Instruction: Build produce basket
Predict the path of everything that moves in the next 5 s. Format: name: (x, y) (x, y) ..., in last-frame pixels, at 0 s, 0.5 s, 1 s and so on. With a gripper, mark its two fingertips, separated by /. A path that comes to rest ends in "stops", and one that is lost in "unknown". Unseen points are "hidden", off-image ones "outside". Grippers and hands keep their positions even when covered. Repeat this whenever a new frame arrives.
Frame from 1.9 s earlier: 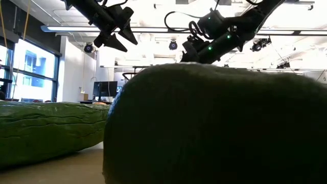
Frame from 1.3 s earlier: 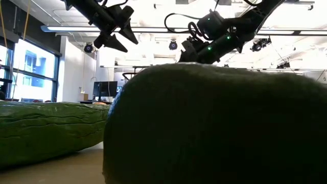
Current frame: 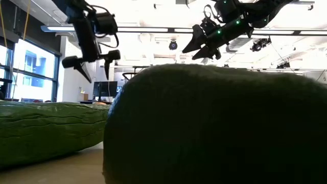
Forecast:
orange fruit: (99, 108) (99, 108) (99, 108) (99, 108) (98, 108) (106, 92) (126, 57) (138, 50) (142, 48) (145, 67) hidden
robot's left gripper: (92, 82)/(107, 80) (91, 95)/(107, 93) (90, 103)/(106, 101) (89, 114)/(106, 113) (92, 114)/(102, 114) (102, 98)/(112, 97) (126, 62)/(134, 56) (138, 57)/(146, 50) (140, 52)/(148, 47) (144, 75)/(153, 72) (146, 81)/(155, 77)
robot's right gripper: (183, 52)/(191, 58) (183, 53)/(191, 58) (183, 53)/(191, 58) (183, 53)/(191, 58) (183, 53)/(191, 58) (183, 53)/(191, 58) (184, 53)/(192, 59) (184, 54)/(192, 59) (184, 55)/(193, 60) (186, 59)/(195, 64) (186, 59)/(195, 64)

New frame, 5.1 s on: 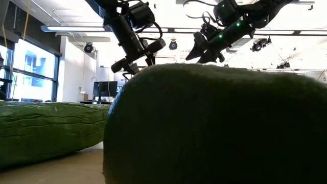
robot's left gripper: (145, 81)/(155, 77) (145, 82)/(156, 77) (143, 83)/(155, 77) (141, 68)/(151, 62) (141, 46)/(148, 36) (134, 47)/(141, 38) stops
robot's right gripper: (186, 60)/(195, 64) (187, 61)/(195, 65) (187, 61)/(195, 65) (188, 62)/(197, 69) (198, 45)/(207, 59) (218, 41)/(235, 58) (251, 61)/(278, 71) (257, 87)/(288, 91) (264, 110)/(296, 110) (271, 115)/(291, 115) (236, 83)/(251, 88)

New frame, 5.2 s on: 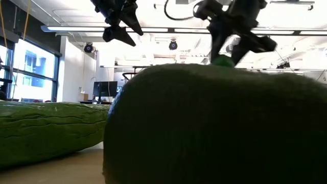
green lime: (223, 66) (180, 43) (179, 54) (178, 62) hidden hidden hidden hidden hidden hidden hidden
robot's left gripper: (136, 45)/(142, 36) (135, 45)/(142, 36) (135, 45)/(142, 36) (135, 45)/(142, 36) (135, 45)/(142, 36) (133, 47)/(141, 37) (125, 46)/(132, 34) (107, 38)/(111, 22) (59, 33)/(48, 15) (21, 14)/outside outside
robot's right gripper: (212, 63)/(225, 70) (176, 39)/(184, 48) (176, 46)/(181, 52) (176, 66)/(180, 69) (175, 85)/(180, 86) (174, 81)/(180, 84) (178, 67)/(185, 72) (180, 51)/(189, 62) (186, 38)/(196, 54) (194, 25)/(204, 45) (195, 23)/(205, 44)

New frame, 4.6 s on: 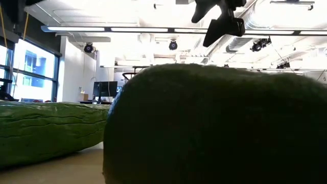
yellow lemon: hidden hidden hidden hidden hidden hidden (55, 77) (119, 54) (148, 43) (152, 40) (154, 46)
robot's left gripper: (14, 25)/outside outside outside outside outside outside (70, 86)/(62, 79) (130, 61)/(132, 52) (151, 50)/(154, 41) (153, 45)/(157, 37) (152, 33)/(156, 26)
robot's right gripper: (195, 24)/(204, 44) (195, 23)/(205, 44) (194, 24)/(204, 44) (194, 24)/(204, 44) (194, 24)/(204, 44) (191, 27)/(202, 46) (186, 32)/(197, 47) (186, 35)/(196, 46) (189, 44)/(198, 52) (194, 44)/(203, 50) (196, 45)/(205, 51)

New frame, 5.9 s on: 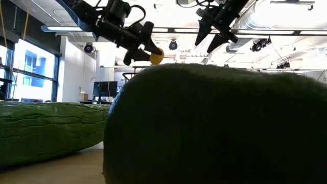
robot's left gripper: (156, 59)/(161, 54) (160, 71)/(165, 67) (158, 70)/(165, 67) (161, 70)/(168, 65) (161, 66)/(168, 58) (162, 41)/(165, 30) (161, 35)/(163, 22) (162, 35)/(164, 21) (164, 32)/(165, 16) (166, 28)/(166, 11) (165, 33)/(168, 17)
robot's right gripper: (196, 45)/(206, 52) (196, 46)/(206, 52) (196, 46)/(206, 52) (197, 47)/(208, 53) (198, 47)/(208, 53) (197, 37)/(210, 49) (216, 20)/(232, 37) (255, 8)/(275, 28) (325, 8)/outside outside outside

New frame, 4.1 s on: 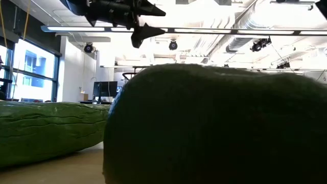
dark purple fruit: hidden hidden hidden hidden hidden hidden hidden (205, 40) (176, 36) (176, 45) hidden
robot's left gripper: (165, 31)/(165, 15) (166, 27)/(167, 9) (164, 36)/(168, 21) (143, 40)/(150, 30) (131, 47)/(137, 38) (130, 47)/(136, 39) (130, 47)/(136, 40) (131, 46)/(137, 39) (131, 46)/(136, 41) (127, 48)/(135, 42) (125, 47)/(134, 43)
robot's right gripper: outside outside outside outside outside outside (263, 49)/(280, 58) (197, 32)/(209, 43) (168, 25)/(176, 36) (174, 40)/(180, 47) (178, 52)/(183, 57)

